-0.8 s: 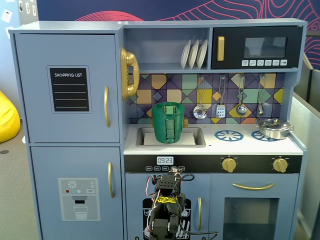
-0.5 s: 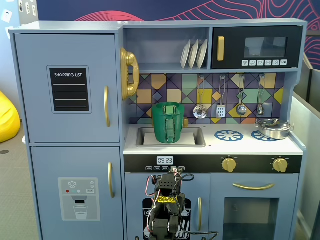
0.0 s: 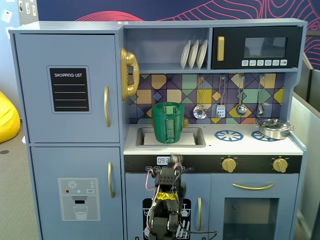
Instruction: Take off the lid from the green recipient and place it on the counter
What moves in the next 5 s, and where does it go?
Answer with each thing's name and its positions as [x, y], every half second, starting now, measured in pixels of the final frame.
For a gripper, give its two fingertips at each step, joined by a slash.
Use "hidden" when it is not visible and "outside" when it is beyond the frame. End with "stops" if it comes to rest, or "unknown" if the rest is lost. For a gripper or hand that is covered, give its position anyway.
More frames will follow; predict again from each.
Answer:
green round lid: [169, 107] [169, 107] [169, 107] [169, 107] [172, 106] [179, 103] [187, 100] [207, 106] [232, 122] [233, 131] [230, 136]
black robot gripper: [174, 182]/[178, 183] [157, 140]/[178, 140] [147, 114]/[178, 113] [148, 111]/[177, 110] [154, 108]/[179, 108] [166, 106]/[185, 106] [178, 103]/[192, 103] [199, 108]/[210, 108] [221, 122]/[233, 123] [222, 130]/[234, 131] [216, 133]/[233, 135]

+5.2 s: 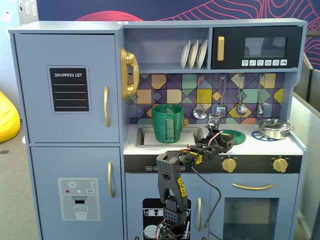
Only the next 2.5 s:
black robot gripper: [211, 131]/[233, 135] [210, 133]/[230, 136] [193, 136]/[213, 140] [179, 169]/[187, 171] [174, 184]/[179, 185] [172, 194]/[176, 195]

